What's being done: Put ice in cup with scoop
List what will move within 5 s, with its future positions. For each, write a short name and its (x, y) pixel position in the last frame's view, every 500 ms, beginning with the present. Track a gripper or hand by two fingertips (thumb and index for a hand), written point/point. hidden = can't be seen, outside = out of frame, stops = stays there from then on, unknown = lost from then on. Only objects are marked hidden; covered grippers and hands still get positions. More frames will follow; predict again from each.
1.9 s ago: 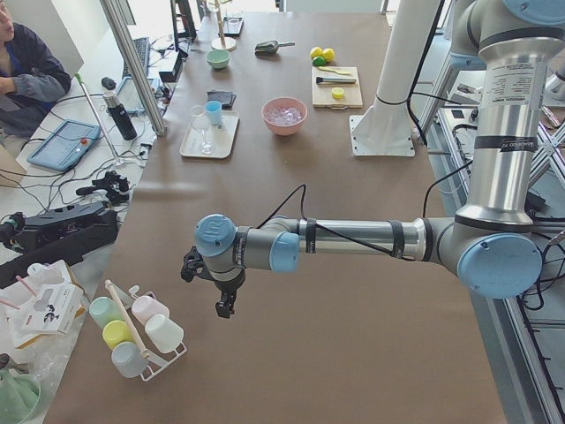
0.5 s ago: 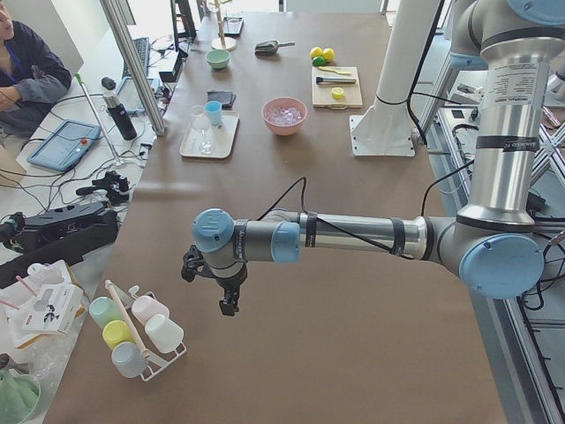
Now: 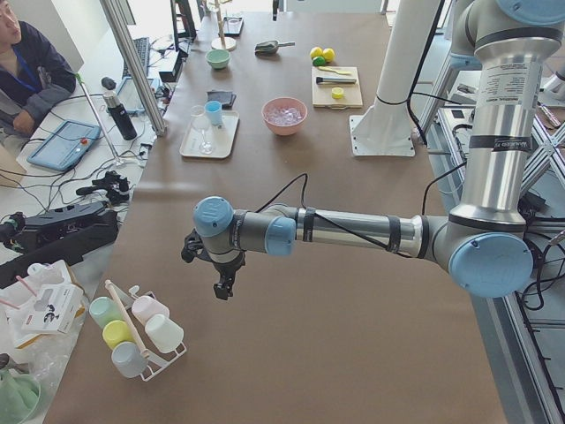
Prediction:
metal scoop: (271, 47) (271, 47) (271, 47) (271, 47) (271, 47) (268, 44) (262, 39) (264, 39) (267, 42) (273, 51) (278, 61)
robot's left gripper: (230, 294)/(241, 266) (222, 255)/(239, 232) (229, 214)/(247, 195) (234, 192)/(251, 175) (239, 180)/(257, 165) (252, 163)/(271, 151) (266, 151)/(286, 142) (267, 142)/(287, 138) stops
robot's right gripper: (275, 24)/(276, 17) (281, 39)/(283, 32) (285, 45)/(286, 38) (284, 51)/(285, 44) (285, 53)/(286, 49) (285, 51)/(285, 50) (278, 45)/(278, 43) (274, 38)/(272, 36) (279, 38)/(275, 36) (285, 37)/(280, 37) (284, 43)/(280, 43)

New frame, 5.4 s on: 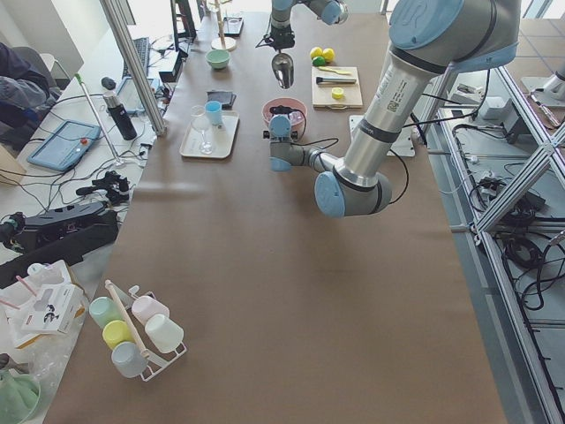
metal scoop: (282, 68) (284, 80) (287, 85) (286, 89) (284, 93) (283, 96) (282, 98) (281, 101) stops
robot's right gripper: (281, 51)/(277, 52) (282, 63)/(278, 64) (285, 68)/(281, 69) (286, 72)/(282, 72) (284, 76)/(280, 76) (283, 79)/(279, 80) (284, 83)/(280, 83) (283, 88)/(278, 88) (283, 90)/(278, 90) stops

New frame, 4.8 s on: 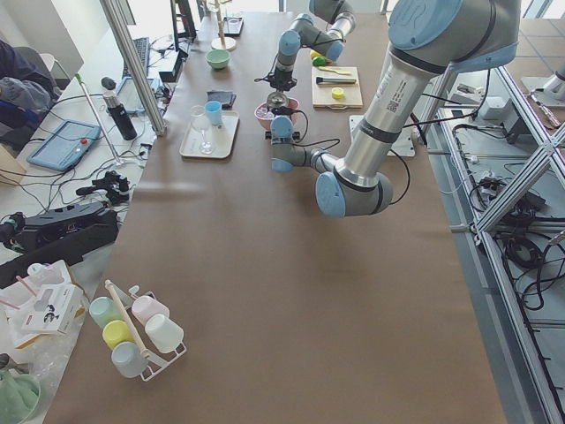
metal scoop: (277, 101) (276, 101) (275, 99) (275, 96) (274, 87) (273, 79) (259, 79) (243, 81) (227, 82) stops
robot's left gripper: (272, 138)/(291, 139) (272, 138)/(291, 139) (272, 139)/(291, 139) (272, 139)/(291, 140) (272, 139)/(291, 140) (261, 143)/(281, 143) (243, 153)/(264, 152) (222, 169)/(244, 164) (211, 184)/(233, 176) (207, 190)/(229, 181) (208, 195)/(230, 185)
robot's right gripper: (282, 93)/(278, 92) (282, 95)/(278, 94) (282, 95)/(278, 93) (284, 92)/(279, 90) (289, 82)/(286, 81) (287, 82)/(283, 80) (271, 82)/(268, 81) (265, 80)/(263, 78) (250, 83)/(248, 80) (248, 77)/(247, 75) (253, 75)/(252, 73)

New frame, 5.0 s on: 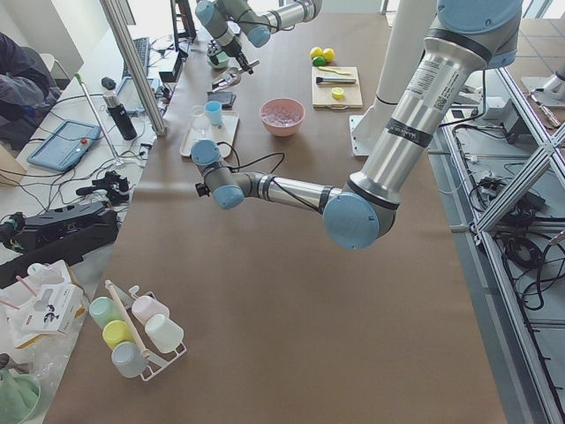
metal scoop: (230, 79) (231, 83) (232, 86) (230, 86) (230, 86) (231, 83) (234, 65) (240, 46) (246, 31) (254, 31) (260, 35)
hand on the left: outside outside outside outside outside outside (4, 61)/(8, 67) (8, 52)/(14, 59) (11, 45)/(19, 53) (13, 43)/(22, 53) (15, 44)/(26, 54)
robot's left gripper: (208, 194)/(230, 185) (209, 199)/(230, 189) (210, 201)/(231, 190) (211, 202)/(231, 191) (211, 203)/(231, 192) (205, 212)/(225, 198) (188, 245)/(205, 224) (195, 286)/(206, 258) (222, 294)/(230, 264) (238, 303)/(245, 272) (247, 312)/(255, 281)
robot's right gripper: (253, 75)/(252, 73) (255, 79)/(254, 77) (254, 81)/(253, 79) (253, 81)/(251, 78) (252, 81)/(251, 78) (253, 79)/(251, 77) (257, 61)/(255, 59) (265, 40)/(264, 38) (267, 34)/(266, 32) (274, 34)/(273, 32) (280, 40)/(280, 38)

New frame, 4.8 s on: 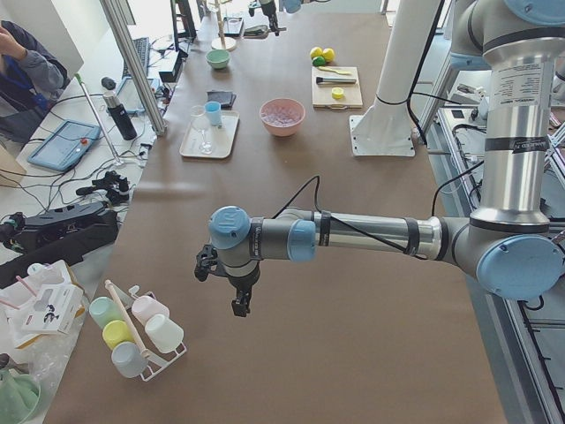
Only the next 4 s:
metal scoop: (259, 32) (263, 40) (267, 49) (270, 53) stops
hand on the left: (14, 42)/(25, 53) (16, 47)/(27, 57) (17, 51)/(30, 61) (18, 55)/(31, 64) (18, 58)/(31, 67) (18, 60)/(31, 68) outside outside outside
hand on the right: (5, 32)/(0, 28) (5, 37)/(0, 36) (5, 42)/(0, 44) (4, 47)/(0, 50) (4, 53)/(0, 57) (13, 68)/(11, 74) (32, 89)/(32, 98) (41, 97)/(42, 107) (41, 97)/(42, 108)
robot's left gripper: (246, 311)/(254, 280) (249, 316)/(257, 285) (251, 319)/(258, 288) (251, 320)/(258, 288) (254, 322)/(259, 290) stops
robot's right gripper: (278, 39)/(278, 36) (283, 46)/(283, 44) (287, 56)/(287, 53) (288, 58)/(288, 56) (286, 59)/(287, 50) (273, 43)/(275, 34) (266, 16)/(269, 8) (278, 3)/outside (283, 3)/outside

